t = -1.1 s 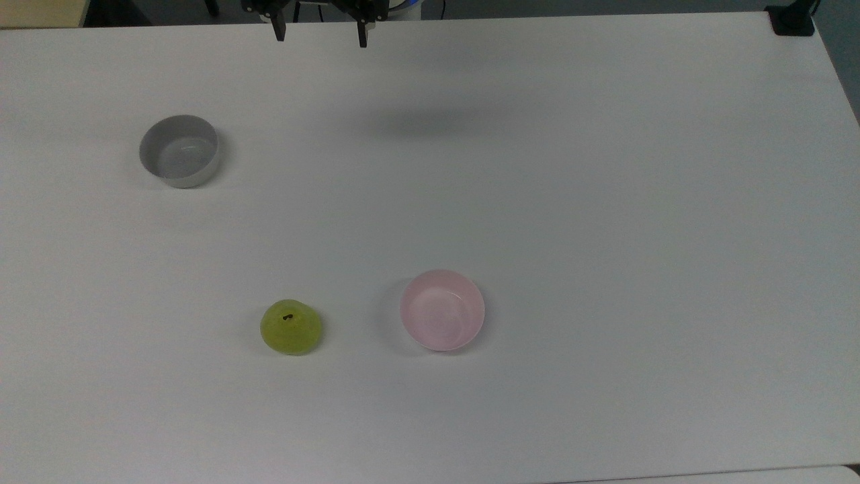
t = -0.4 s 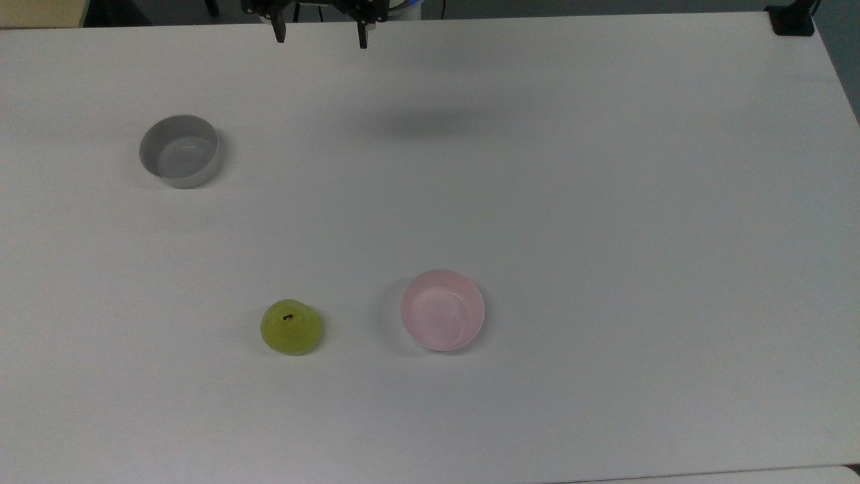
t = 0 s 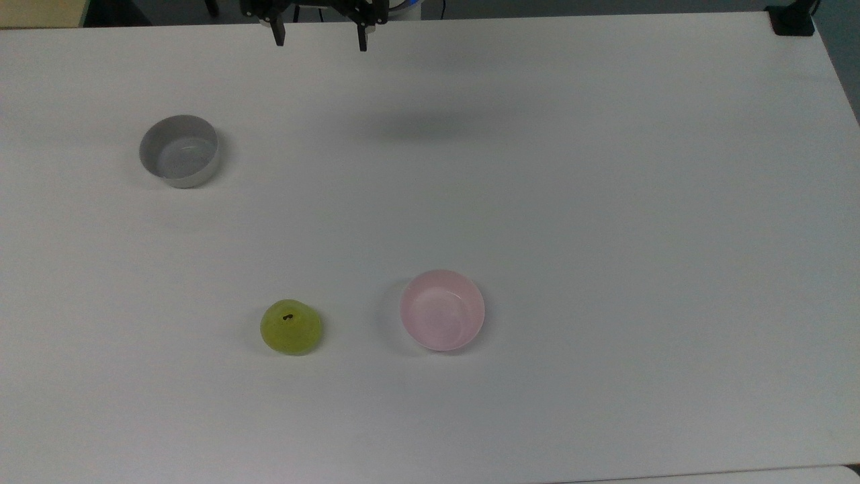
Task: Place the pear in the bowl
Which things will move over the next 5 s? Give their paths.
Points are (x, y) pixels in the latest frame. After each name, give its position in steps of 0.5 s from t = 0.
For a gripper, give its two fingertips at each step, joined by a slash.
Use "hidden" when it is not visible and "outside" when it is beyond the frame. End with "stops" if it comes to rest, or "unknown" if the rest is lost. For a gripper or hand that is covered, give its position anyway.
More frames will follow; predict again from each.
green pear: (292, 327) (292, 327) (292, 327) (292, 327) (292, 327) (292, 327) (291, 327) (289, 329) (287, 330) (269, 316) (256, 281)
gripper: (285, 41)/(360, 46) (282, 77)/(358, 78) (275, 143)/(350, 143) (247, 217)/(320, 220) (247, 263)/(316, 266) (244, 293)/(311, 296) (251, 315)/(315, 318) (258, 325)/(317, 327) (258, 328)/(313, 330) (239, 316)/(299, 318) (219, 274)/(284, 278)

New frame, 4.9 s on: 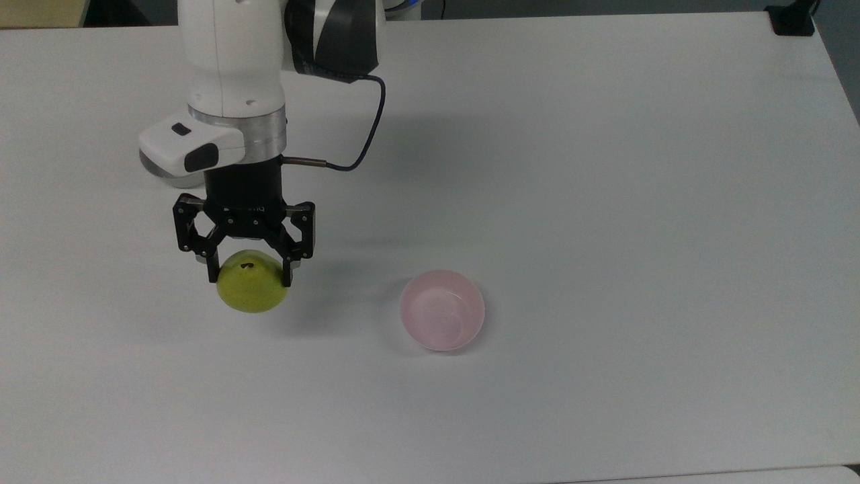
green pear: (251, 281) (310, 277) (404, 273) (445, 275) (449, 292) (447, 296) (444, 300) (438, 306) stops
gripper: (218, 277)/(283, 281) (280, 278)/(343, 278) (380, 274)/(441, 271) (415, 272)/(473, 269) (420, 295)/(477, 290) (418, 299)/(474, 294) (416, 300)/(471, 296) (412, 300)/(473, 295) (410, 299)/(475, 295) (385, 239)/(458, 241) (350, 141)/(423, 142)

